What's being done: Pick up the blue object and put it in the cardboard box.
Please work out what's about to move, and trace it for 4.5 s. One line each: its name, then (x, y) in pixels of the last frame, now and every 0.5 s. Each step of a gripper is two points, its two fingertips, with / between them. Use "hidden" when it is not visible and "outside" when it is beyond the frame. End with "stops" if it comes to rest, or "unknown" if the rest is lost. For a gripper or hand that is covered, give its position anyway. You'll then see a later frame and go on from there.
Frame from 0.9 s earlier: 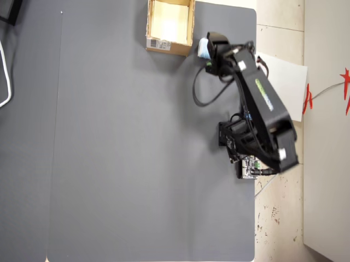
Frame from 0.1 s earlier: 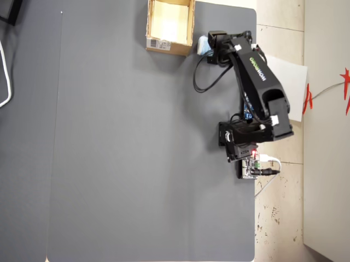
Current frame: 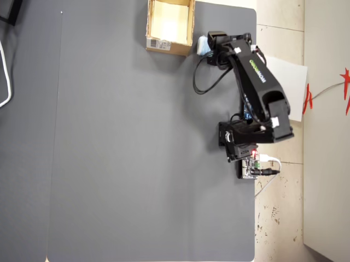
light blue thread spool: (211, 46) (212, 44) (212, 45) (195, 32) (176, 21) (165, 15) stops
black robot gripper: (211, 40)/(212, 53) (212, 32)/(212, 46) (212, 34)/(212, 45) (194, 20)/(195, 33) (180, 9)/(182, 25) (174, 21)/(176, 40) (172, 66)/(174, 77) (169, 112)/(172, 114) (170, 122)/(173, 123) (172, 123)/(174, 123)

